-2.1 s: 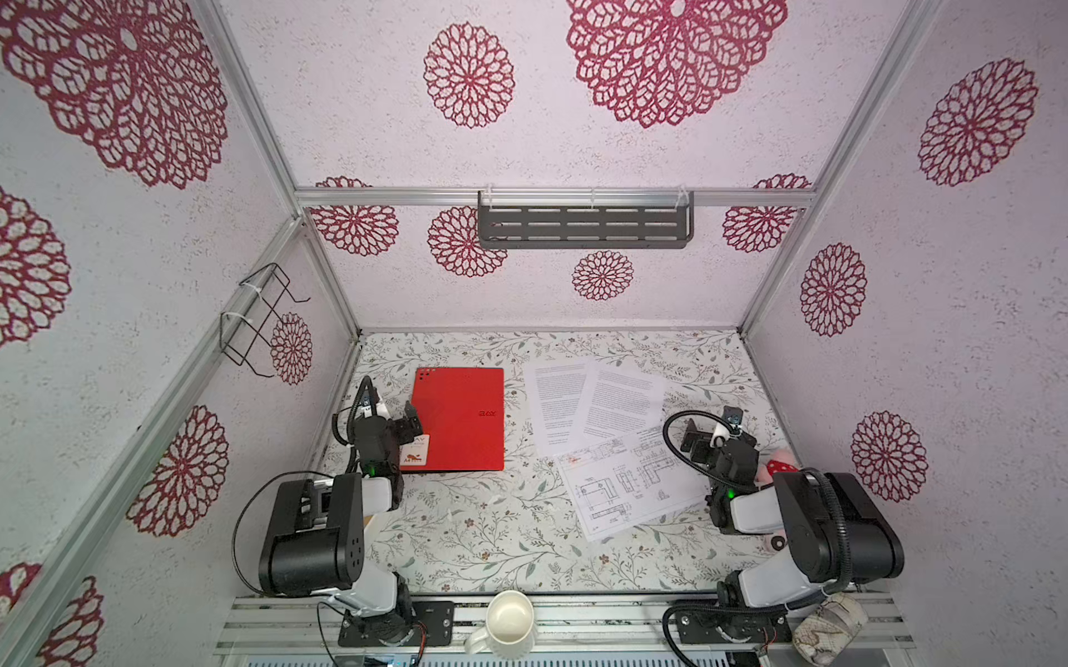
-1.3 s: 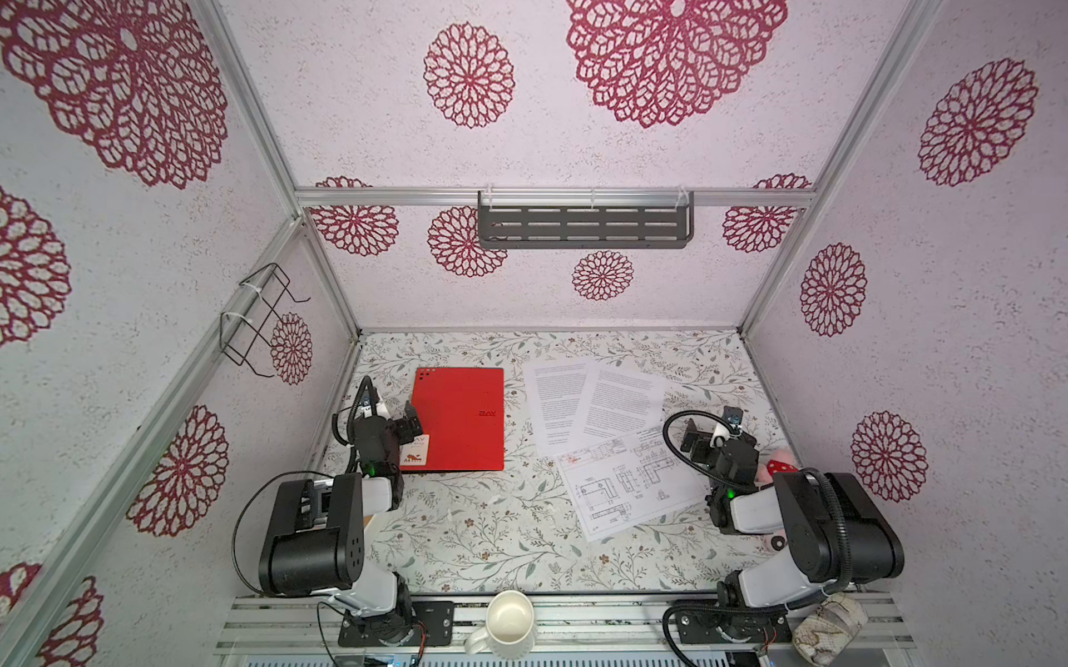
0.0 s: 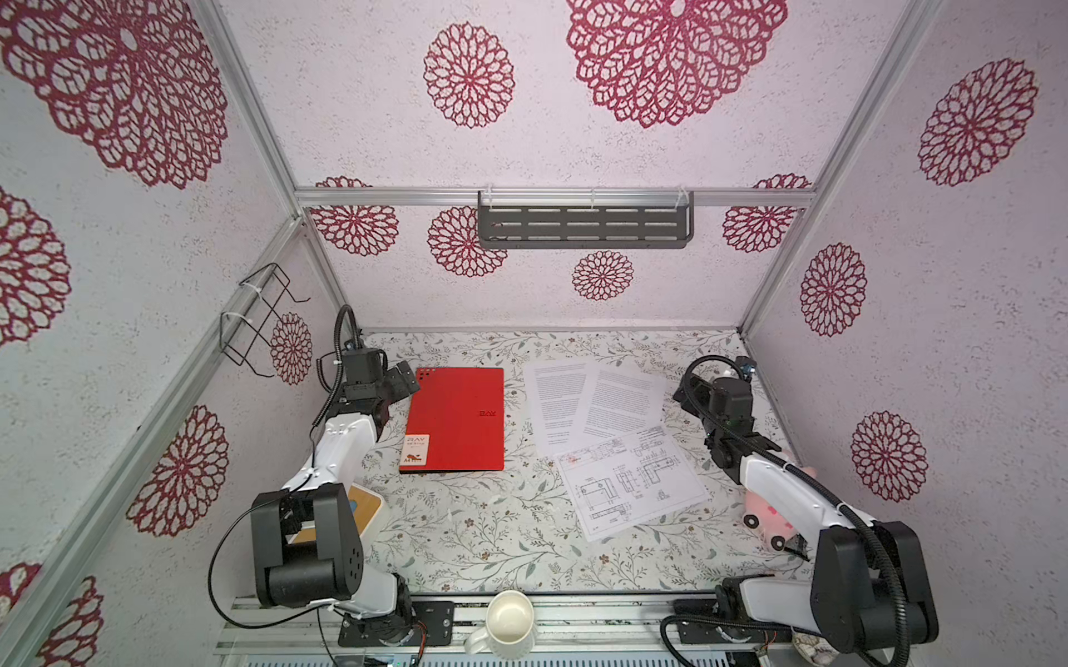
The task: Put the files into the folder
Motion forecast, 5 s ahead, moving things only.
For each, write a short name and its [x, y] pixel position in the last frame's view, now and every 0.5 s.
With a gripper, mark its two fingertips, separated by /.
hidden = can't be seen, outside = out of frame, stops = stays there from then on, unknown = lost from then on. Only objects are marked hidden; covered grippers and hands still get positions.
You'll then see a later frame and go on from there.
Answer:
red folder with black interior: [456, 419] [456, 419] [456, 419] [461, 416] [466, 413] [471, 411] [476, 410] [483, 410] [483, 409] [482, 406] [491, 396]
robot's left gripper: [370, 390]/[408, 373] [390, 431]/[424, 409] [401, 449]/[433, 426] [413, 449]/[442, 428] [422, 449]/[448, 429] [433, 447]/[457, 428] [435, 446]/[459, 427] [442, 443]/[465, 425] [440, 441]/[465, 424] [442, 446]/[465, 429] [458, 439]/[478, 422]
robot's right gripper: [682, 377]/[713, 394] [596, 386]/[623, 399] [539, 396]/[564, 408] [521, 406]/[545, 417] [512, 416]/[534, 425] [509, 422]/[530, 428] [511, 423]/[529, 429] [520, 430]/[536, 437] [521, 424]/[533, 432] [520, 416]/[530, 426] [509, 419]/[516, 426]

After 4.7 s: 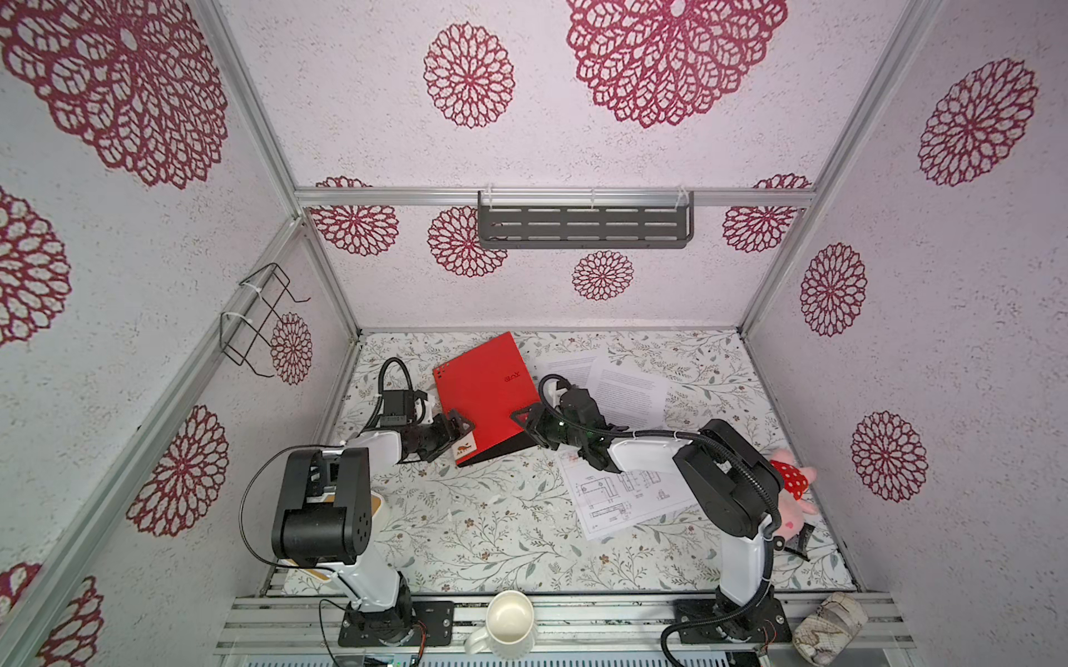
robot's left gripper: [454, 443]/[475, 426] [454, 439]/[476, 423] [450, 425]/[485, 419] [462, 434]/[502, 443] [466, 433]/[503, 442] [469, 426]/[498, 435] [473, 424]/[496, 433] [479, 425]/[489, 430] [475, 410]/[480, 412] [463, 400]/[486, 407] [438, 422]/[479, 424]
robot's right gripper: [510, 416]/[519, 425] [509, 417]/[514, 421] [508, 412]/[509, 413] [506, 407]/[508, 408] [506, 406]/[508, 407] [507, 402]/[508, 403] [507, 402]/[508, 403] [503, 398]/[508, 403] [503, 376]/[516, 388] [533, 380]/[546, 392] [523, 394]/[538, 406]

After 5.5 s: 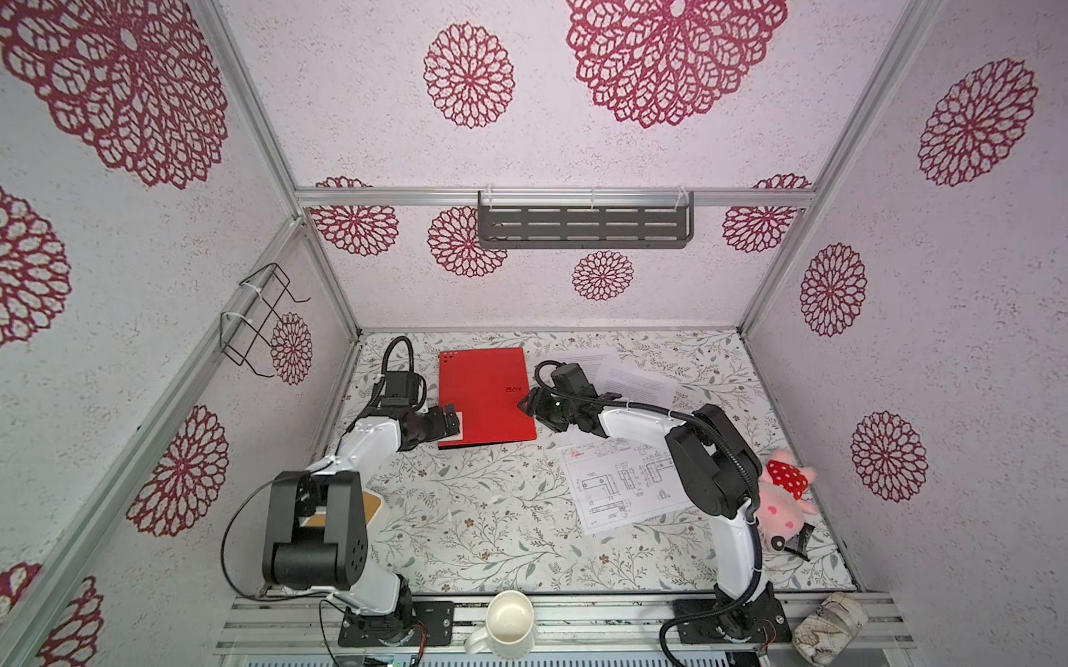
red folder with black interior: [486, 395] [481, 394] [484, 397] [496, 404] [503, 409] [501, 410] stops
robot's left gripper: [423, 434]/[459, 423] [431, 429]/[462, 417] [435, 430]/[465, 420] [454, 441]/[483, 434] [457, 448]/[486, 441] stops
robot's right gripper: [518, 405]/[536, 415] [511, 405]/[532, 416] [506, 402]/[526, 411] [528, 434]/[548, 444] [533, 436]/[552, 447] [537, 431]/[550, 441] [538, 421]/[547, 432] [537, 416]/[544, 425] stops

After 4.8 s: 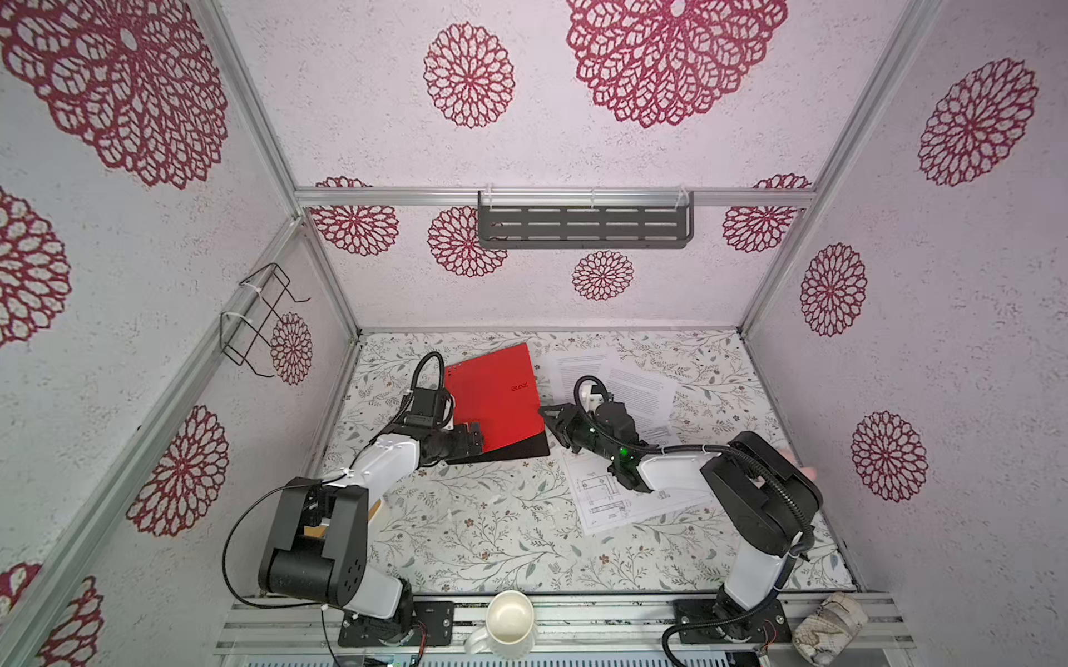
robot's left gripper: [449, 448]/[485, 441] [450, 450]/[485, 439] [450, 453]/[484, 438] [447, 457]/[480, 439] [446, 458]/[474, 437] [442, 461]/[471, 438] [435, 467]/[465, 443] [441, 456]/[476, 444] [458, 449]/[497, 460] [466, 457]/[498, 486] [466, 449]/[495, 478]

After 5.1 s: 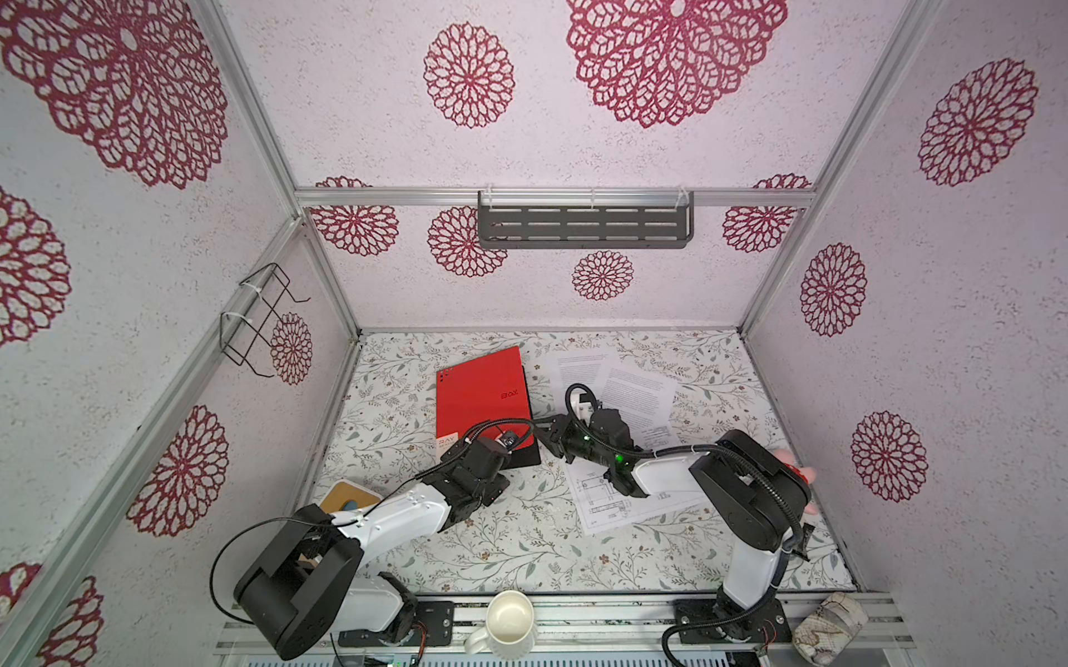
red folder with black interior: [486, 412] [486, 412] [484, 412] [481, 409] [474, 402] [469, 396] [470, 396] [474, 399] [479, 402] [486, 403] [496, 402]
robot's left gripper: [465, 446]/[494, 475] [465, 440]/[491, 466] [470, 445]/[485, 459] [472, 444]/[478, 449] [467, 418]/[473, 421] [456, 412]/[458, 412] [450, 404]/[452, 404] [439, 397]/[441, 397] [436, 391]/[438, 391] [439, 389]/[441, 389] [449, 392]/[451, 391]
robot's right gripper: [529, 423]/[533, 431] [529, 423]/[533, 431] [529, 422]/[532, 429] [531, 420]/[537, 431] [535, 421]/[547, 434] [536, 425]/[548, 437] [532, 422]/[545, 435] [531, 428]/[547, 441] [543, 418]/[559, 432] [576, 406]/[592, 422] [594, 414]/[610, 430]

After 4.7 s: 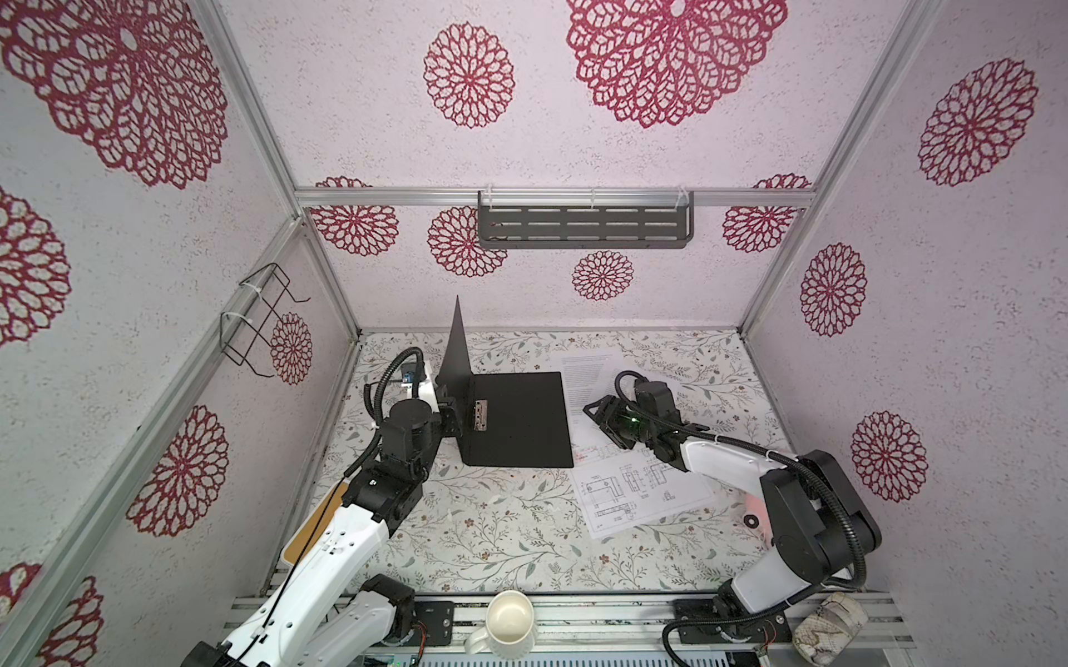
red folder with black interior: [489, 402] [501, 402] [514, 405] [514, 415] [510, 422] [507, 429] stops
robot's left gripper: [442, 388]/[444, 388] [451, 396]/[452, 396] [458, 402]/[460, 402] [449, 421]/[451, 420] [430, 442]/[444, 435] [406, 456]/[443, 432] [439, 427]/[461, 416] [495, 406]/[500, 404] [512, 421]/[516, 420] stops
robot's right gripper: [585, 409]/[600, 425] [599, 419]/[616, 435] [604, 424]/[621, 440] [601, 420]/[618, 437] [599, 425]/[617, 441] [598, 424]/[615, 441] [579, 421]/[596, 437] [557, 423]/[572, 437] [548, 431]/[562, 442] stops

